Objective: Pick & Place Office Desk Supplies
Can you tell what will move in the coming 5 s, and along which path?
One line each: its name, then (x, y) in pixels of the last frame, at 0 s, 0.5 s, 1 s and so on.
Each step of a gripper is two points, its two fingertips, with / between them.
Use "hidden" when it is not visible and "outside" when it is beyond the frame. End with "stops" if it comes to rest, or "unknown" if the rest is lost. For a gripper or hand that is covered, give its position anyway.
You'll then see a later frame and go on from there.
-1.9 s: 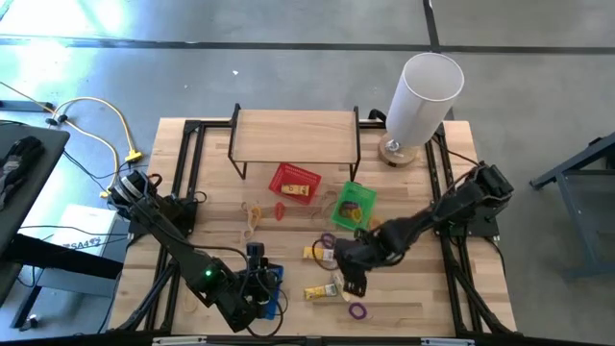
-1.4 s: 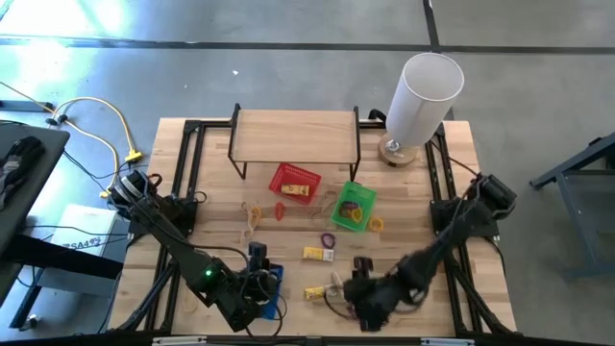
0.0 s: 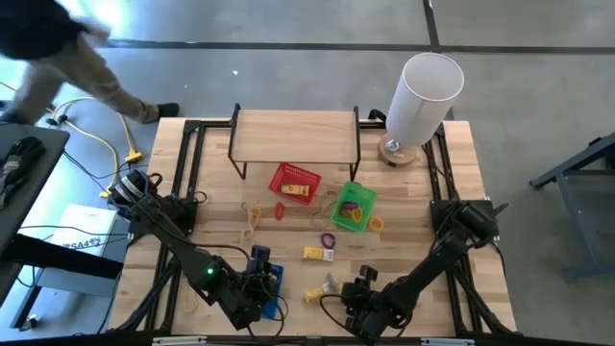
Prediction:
yellow and white snack bar: (335, 284) (330, 280) hidden hidden hidden (307, 273) (305, 275) (305, 274) (307, 267) (306, 256) (305, 245)
robot's right gripper: (343, 300)/(347, 289) (339, 292)/(341, 283) (328, 274)/(330, 267) (319, 275)/(322, 267) (312, 272)/(318, 257) (309, 269)/(311, 254) (305, 271)/(304, 255) (308, 269)/(304, 254) (309, 266)/(303, 252) (310, 268)/(304, 255) (308, 262)/(307, 259)

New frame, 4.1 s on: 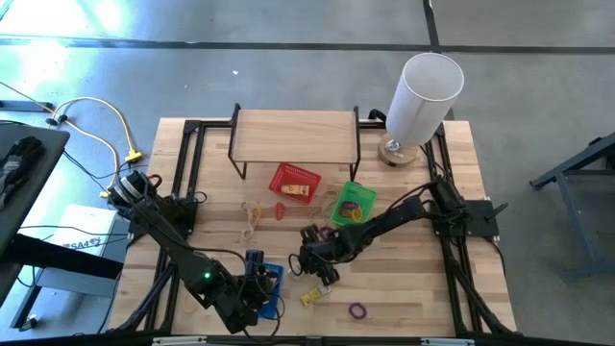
yellow and white snack bar: (307, 265) (306, 254) (305, 242) (304, 231) (302, 206) (300, 186) (298, 187) stops
robot's left gripper: (275, 279)/(274, 292) (275, 279)/(274, 292) (276, 268)/(273, 280) (276, 237)/(275, 246) (276, 237)/(275, 247) (270, 250)/(269, 261) (270, 251)/(269, 262) (269, 251)/(268, 261) (269, 251)/(267, 262) (272, 246)/(270, 257) (273, 244)/(272, 255)
robot's right gripper: (310, 266)/(304, 252) (310, 268)/(304, 256) (310, 258)/(309, 255) (311, 229)/(311, 225) (308, 195)/(309, 191) (306, 188)/(307, 183) (301, 191)/(305, 179) (310, 226)/(310, 211) (359, 259)/(363, 246) (373, 236)/(380, 225) (376, 234)/(380, 221)

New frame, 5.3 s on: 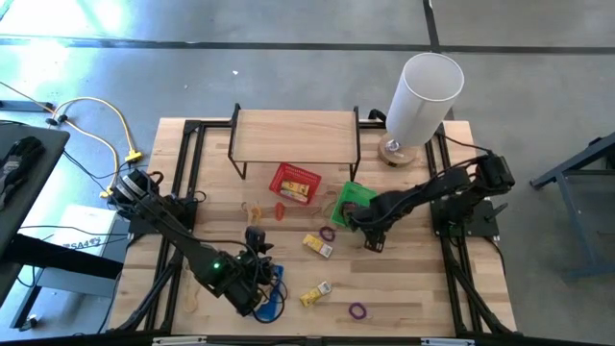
robot's left gripper: (273, 246)/(272, 257) (273, 246)/(272, 257) (273, 246)/(271, 257) (273, 247)/(271, 258) (274, 248)/(272, 259) (272, 258)/(270, 270) (272, 261)/(270, 273) (272, 261)/(270, 273) (272, 261)/(270, 273) (273, 262)/(270, 273) (275, 273)/(272, 286)
robot's right gripper: (374, 237)/(378, 225) (375, 237)/(377, 230) (375, 236)/(377, 232) (377, 247)/(378, 243) (356, 229)/(357, 225) (351, 201)/(352, 197) (354, 201)/(355, 197) (350, 200)/(354, 189) (349, 197)/(353, 186) (344, 237)/(343, 223) (350, 283)/(347, 269)

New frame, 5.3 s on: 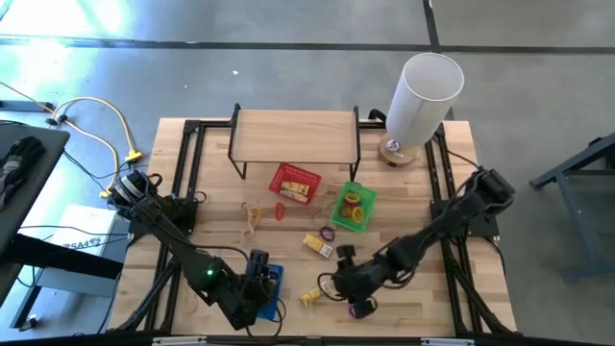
robot's left gripper: (277, 280)/(274, 292) (277, 292)/(273, 306) (276, 295)/(273, 309) (279, 292)/(276, 306) (278, 293)/(275, 307) (276, 296)/(273, 310) (276, 296)/(273, 310) (276, 296)/(273, 310) (275, 298)/(272, 311) stops
robot's right gripper: (336, 295)/(332, 281) (329, 300)/(325, 288) (326, 291)/(321, 279) (324, 291)/(319, 279) (326, 298)/(320, 286) (324, 297)/(319, 284) (318, 292)/(316, 278) (324, 297)/(324, 283) (322, 303)/(321, 285) (323, 314)/(319, 283) (325, 326)/(322, 295)

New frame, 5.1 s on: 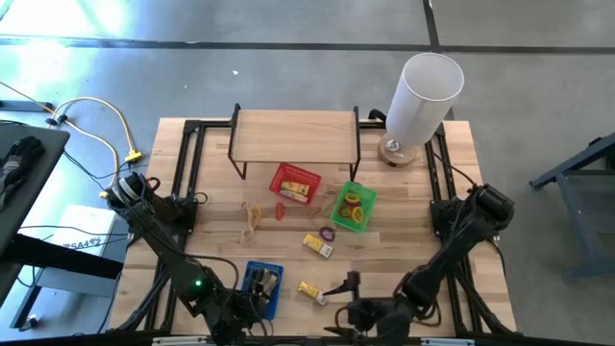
yellow and white snack bar: (313, 293) (313, 293) hidden (314, 293) (313, 292) (314, 290) (315, 291) (303, 255) (299, 216) (298, 184) (297, 184)
robot's left gripper: (273, 301)/(269, 315) (270, 306)/(264, 319) (260, 317)/(253, 330) (259, 318)/(253, 331) (261, 320)/(254, 333) (267, 316)/(260, 328) (270, 313)/(263, 324) (267, 304)/(261, 314) (272, 291)/(265, 302) (271, 290)/(264, 302) (275, 292)/(269, 304)
robot's right gripper: (324, 326)/(322, 295) (315, 316)/(317, 286) (301, 309)/(304, 284) (309, 307)/(311, 284) (311, 298)/(316, 277) (314, 295)/(316, 286) (313, 295)/(314, 289) (299, 261)/(299, 256) (295, 205)/(296, 200) (295, 187)/(296, 183) (296, 186)/(297, 180)

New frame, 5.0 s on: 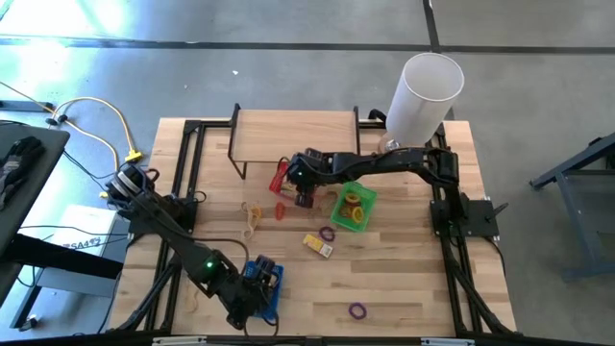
robot's left gripper: (275, 292)/(269, 304) (279, 298)/(275, 311) (268, 249)/(272, 261) (243, 205)/(250, 214) (232, 201)/(240, 207) (240, 200)/(249, 206) (242, 204)/(250, 209) (241, 205)/(250, 210) (243, 206)/(252, 210) (246, 209)/(252, 211) (253, 206)/(254, 206)
robot's right gripper: (296, 186)/(297, 180) (293, 192)/(295, 177) (307, 228)/(306, 211) (341, 272)/(338, 254) (353, 279)/(351, 262) stops

